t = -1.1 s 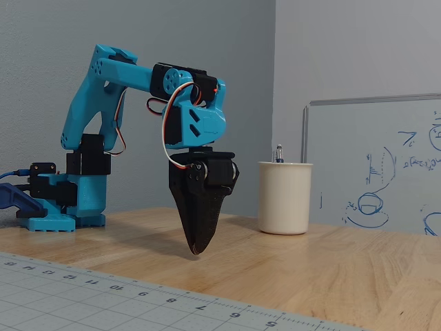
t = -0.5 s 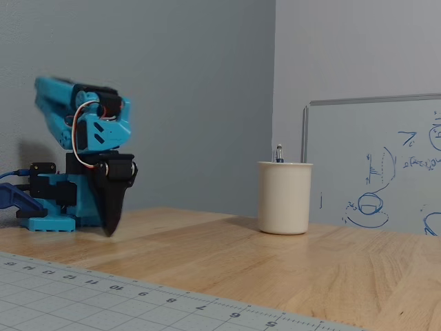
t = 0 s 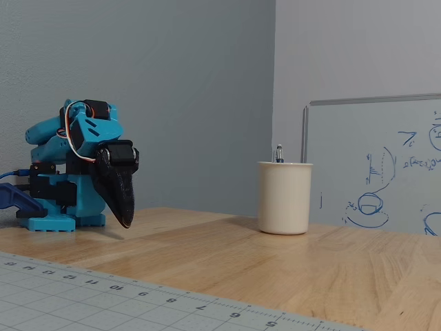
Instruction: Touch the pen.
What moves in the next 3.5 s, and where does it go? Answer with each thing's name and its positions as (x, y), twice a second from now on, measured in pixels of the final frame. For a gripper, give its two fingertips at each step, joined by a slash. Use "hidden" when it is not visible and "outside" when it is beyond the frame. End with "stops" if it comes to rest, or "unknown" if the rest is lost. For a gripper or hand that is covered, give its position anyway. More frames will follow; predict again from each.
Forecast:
black robot gripper: (126, 227)/(129, 226) (126, 228)/(129, 227) (154, 193)/(156, 191) (194, 137)/(196, 132) (234, 131)/(237, 127) (268, 137)/(271, 133) (280, 148)/(283, 144) (280, 152)/(284, 148)

